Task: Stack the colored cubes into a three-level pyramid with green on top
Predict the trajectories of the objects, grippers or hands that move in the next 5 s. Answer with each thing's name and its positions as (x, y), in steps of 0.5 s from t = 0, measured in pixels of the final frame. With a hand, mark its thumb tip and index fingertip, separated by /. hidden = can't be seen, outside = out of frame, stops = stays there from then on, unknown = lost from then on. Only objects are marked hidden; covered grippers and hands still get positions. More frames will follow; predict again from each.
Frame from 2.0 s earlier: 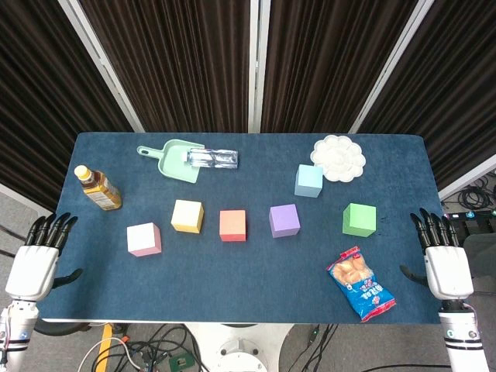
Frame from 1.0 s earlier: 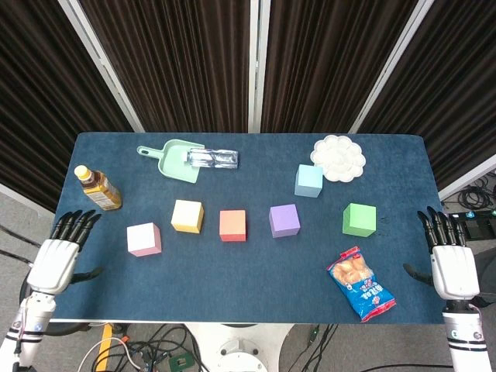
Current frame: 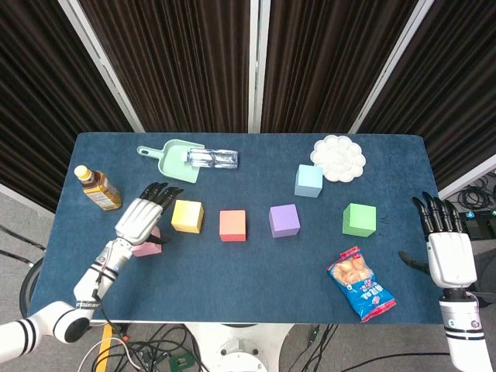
yellow cube: (188, 216) (188, 216) (188, 216) (188, 219) (188, 222) (199, 226) (208, 226) (207, 227) (209, 228) stops
left robot hand: (171, 239)/(183, 190) (175, 235)/(191, 186) (179, 230)/(191, 188) (187, 230)/(194, 191) (187, 236)/(189, 196) (198, 238)/(200, 199) (207, 238)/(209, 199) (206, 239)/(209, 200) (208, 240)/(211, 201) stops
right robot hand: (399, 252)/(412, 198) (399, 253)/(413, 199) (402, 253)/(418, 200) (408, 250)/(427, 197) (408, 244)/(427, 190) (410, 246)/(430, 192) (409, 247)/(428, 193) (409, 248)/(428, 195) stops

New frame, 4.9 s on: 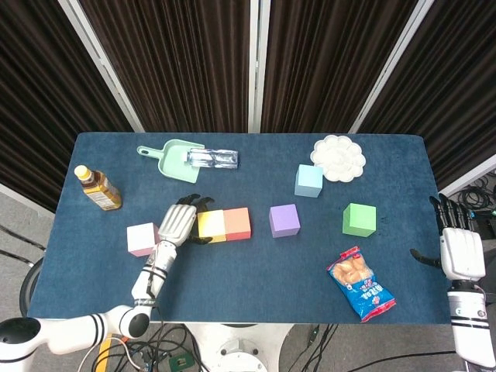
left robot hand: (212, 239)/(214, 201) (212, 240)/(215, 200) (213, 239)/(216, 197) (215, 239)/(217, 197) (216, 238)/(219, 197) (217, 239)/(219, 198) (218, 240)/(220, 199) (218, 241)/(222, 200) (218, 244)/(222, 200) (202, 243)/(204, 197) (158, 243)/(155, 195)
right robot hand: (411, 250)/(430, 197) (410, 250)/(429, 198) (411, 251)/(429, 198) (412, 251)/(430, 199) (412, 251)/(430, 199) (412, 252)/(430, 200) (412, 252)/(430, 200) (411, 252)/(430, 200) (409, 252)/(426, 200) (395, 248)/(404, 195) (354, 241)/(345, 189)

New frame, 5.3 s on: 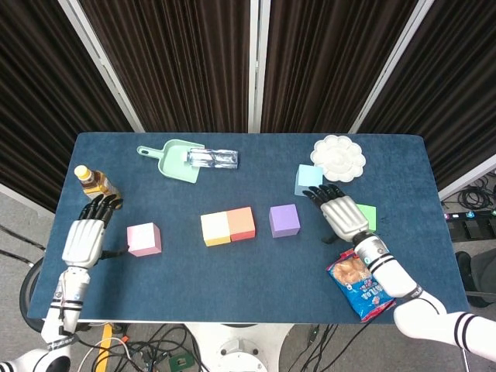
purple cube: (284, 221) (284, 221) (284, 221) (274, 216) (269, 219) (267, 219) (266, 220) (264, 220) (263, 221) stops
left robot hand: (129, 247)/(122, 200) (110, 247)/(103, 197) (109, 246)/(101, 197) (108, 247)/(100, 197) (111, 246)/(102, 198) (109, 247)/(101, 199) stops
right robot hand: (322, 240)/(303, 191) (304, 236)/(283, 191) (293, 232)/(273, 192) (283, 228)/(261, 188) (277, 230)/(258, 189) (274, 230)/(254, 191) (273, 230)/(253, 191) (272, 231)/(251, 192) (272, 231)/(251, 192) (270, 231)/(250, 191) (269, 235)/(249, 195)

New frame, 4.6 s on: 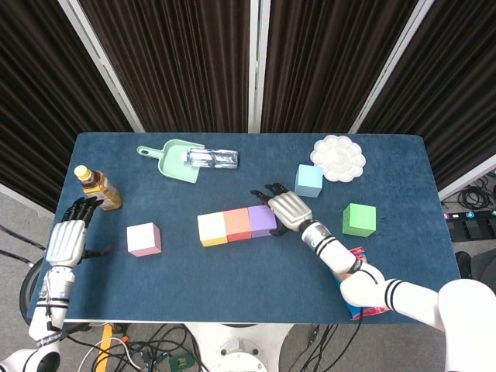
pink cube: (144, 239) (144, 239) (144, 239) (144, 239) (144, 239) (144, 239) (144, 239) (144, 237) (177, 220) (202, 213) (213, 215)
left robot hand: (113, 247)/(103, 201) (113, 248)/(103, 202) (115, 249)/(106, 202) (129, 250)/(122, 204) (148, 252)/(144, 207) (150, 255)/(146, 210) (147, 255)/(142, 211) (151, 248)/(146, 208) (184, 232)/(184, 188) (212, 226)/(212, 180) (225, 227)/(225, 182)
right robot hand: (270, 231)/(250, 191) (269, 236)/(248, 195) (271, 238)/(248, 195) (284, 231)/(263, 183) (311, 217)/(301, 163) (328, 213)/(325, 156) (332, 214)/(331, 156) (338, 212)/(339, 154) (351, 208)/(358, 148) (363, 206)/(374, 147) (369, 207)/(381, 148)

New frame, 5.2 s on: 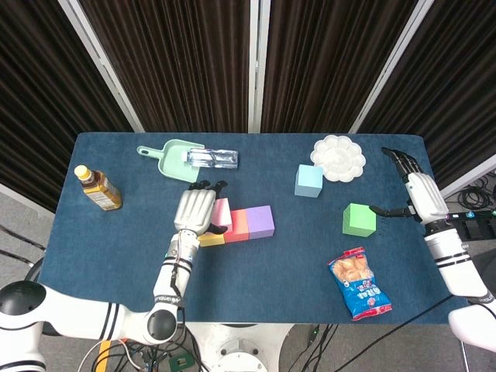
left robot hand: (227, 228)/(227, 184) (224, 228)/(222, 184) (225, 230)/(223, 187) (228, 230)/(225, 187) (228, 229)/(225, 186) (230, 230)/(228, 187) (230, 231)/(227, 188) (232, 231)/(231, 187) (230, 232)/(232, 186) (208, 231)/(209, 182) (147, 233)/(142, 181)
right robot hand: (370, 207)/(381, 149) (369, 208)/(380, 149) (370, 209)/(380, 151) (370, 210)/(381, 153) (371, 210)/(381, 154) (370, 212)/(379, 157) (370, 212)/(378, 157) (371, 214)/(380, 159) (372, 214)/(382, 160) (367, 211)/(375, 156) (346, 199)/(349, 146)

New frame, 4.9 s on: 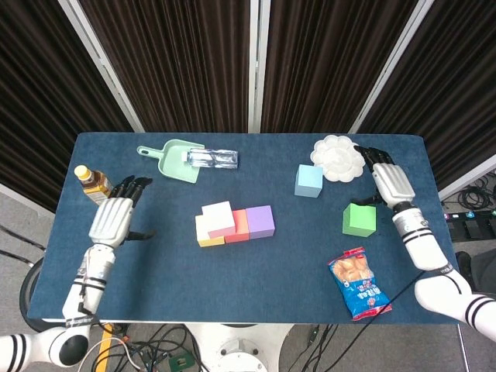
light blue cube: (308, 181) (308, 181) (308, 181) (308, 177) (282, 194) (262, 208) (255, 213) (253, 214) (251, 215) stops
left robot hand: (155, 232)/(152, 181) (115, 237)/(105, 185) (112, 236)/(102, 187) (111, 239)/(100, 191) (110, 240)/(99, 191) (108, 241)/(97, 191) (108, 242)/(97, 192) (109, 242)/(96, 193) stops
right robot hand: (351, 201)/(354, 146) (326, 192)/(326, 143) (315, 195)/(315, 149) (311, 187)/(312, 142) (289, 205)/(278, 155) (270, 219)/(255, 170) (263, 224)/(245, 176) (261, 225)/(244, 177) (258, 226)/(241, 178) stops

